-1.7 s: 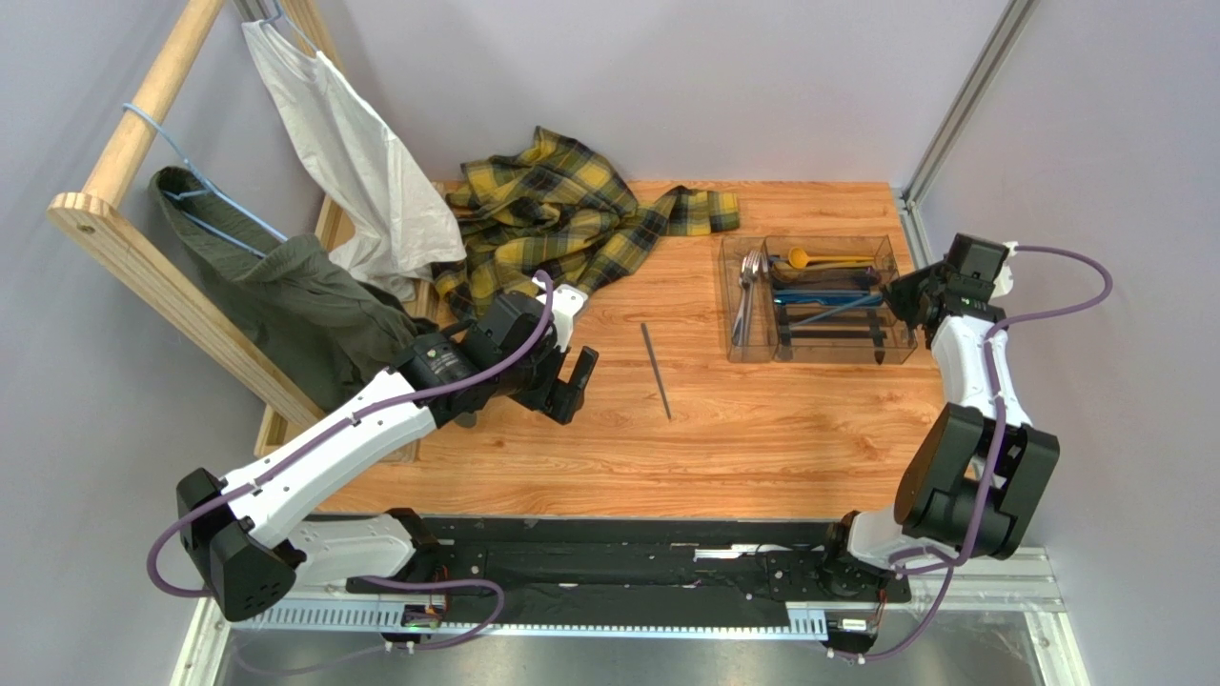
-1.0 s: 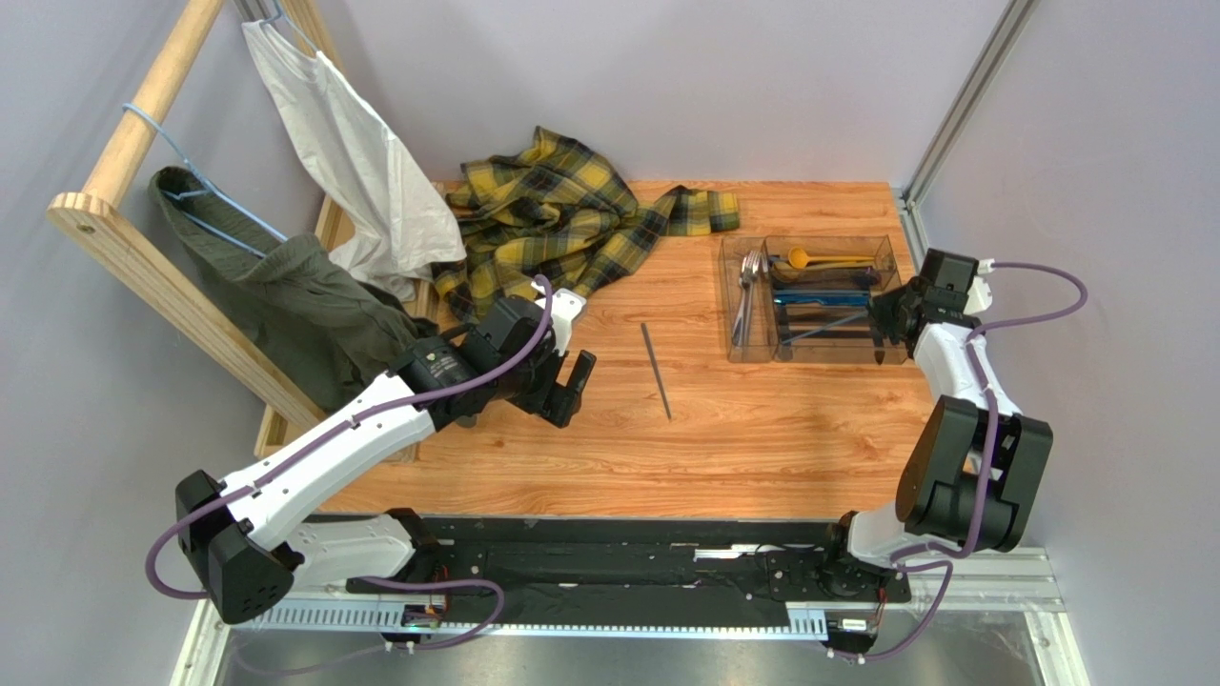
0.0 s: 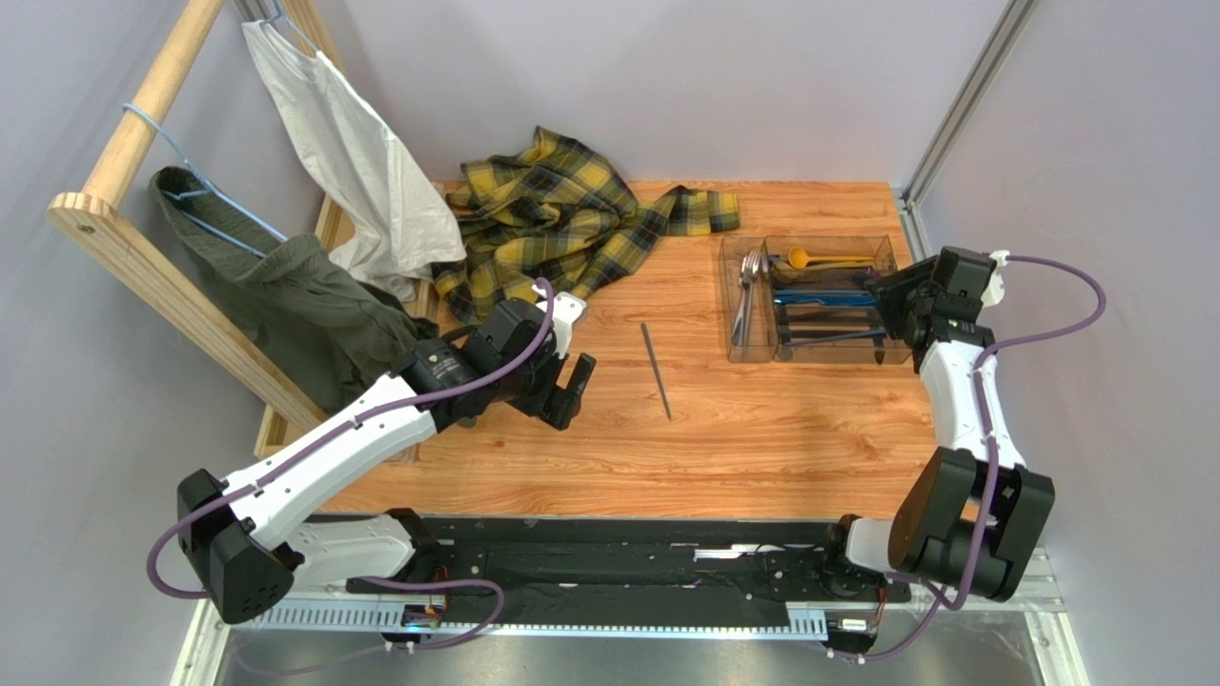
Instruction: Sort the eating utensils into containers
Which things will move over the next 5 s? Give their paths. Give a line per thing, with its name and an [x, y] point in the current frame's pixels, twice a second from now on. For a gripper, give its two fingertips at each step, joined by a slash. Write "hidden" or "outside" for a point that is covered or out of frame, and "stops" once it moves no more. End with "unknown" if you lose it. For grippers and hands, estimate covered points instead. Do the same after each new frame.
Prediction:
grey-blue chopstick: [656, 370] [656, 370] [656, 370] [656, 370] [656, 370] [664, 370] [638, 385] [636, 392] [682, 403] [715, 416] [725, 427]
robot's left gripper: [531, 382]/[577, 408] [557, 395]/[602, 413] [606, 386]/[649, 397] [641, 384]/[675, 390] [656, 387]/[668, 389] [663, 383]/[663, 383] [637, 395]/[637, 395] [627, 402]/[627, 402] [683, 415]/[683, 415] [701, 433]/[701, 433] [717, 438]/[717, 438]
robot's right gripper: [871, 282]/[879, 303] [820, 304]/[833, 324] [799, 355]/[817, 373] [793, 373]/[812, 390] [792, 376]/[811, 394] [792, 381]/[811, 397] [781, 384]/[802, 404] [769, 378]/[792, 401] [760, 376]/[780, 398] [755, 383]/[769, 402] [753, 384]/[760, 395]

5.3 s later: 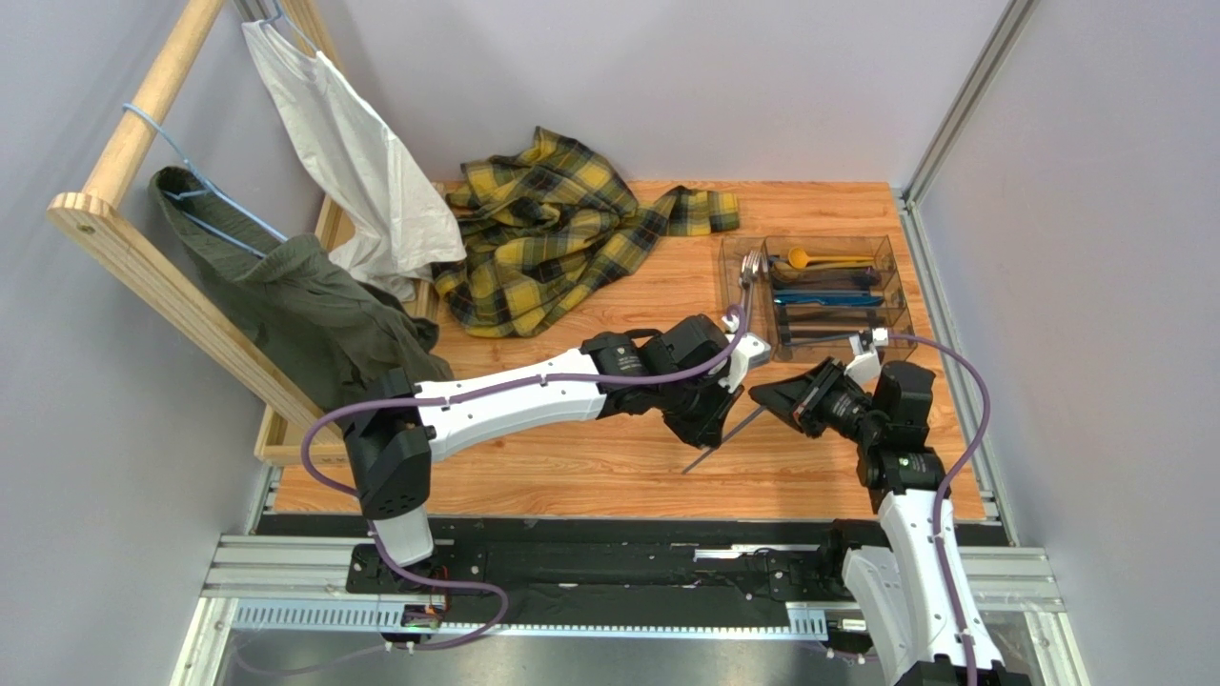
grey-blue chopstick: [730, 433] [732, 436] [733, 438] [738, 425] [760, 375] [804, 328] [841, 329] [836, 322] [835, 332] stops
robot's left gripper: [718, 443]/[718, 443] [705, 434]/[719, 448] [680, 412]/[718, 451] [658, 405]/[698, 441] [598, 381]/[641, 410] [575, 383]/[618, 412] [567, 393]/[610, 422] stops
robot's right gripper: [753, 390]/[753, 390] [753, 392]/[753, 392] [753, 394]/[753, 395] [754, 392]/[754, 392] [774, 332]/[775, 333] [846, 296]/[846, 297] [889, 302]/[889, 303] [883, 298]/[883, 299] [876, 296]/[878, 301] [871, 286]/[880, 311] [846, 253]/[863, 285]

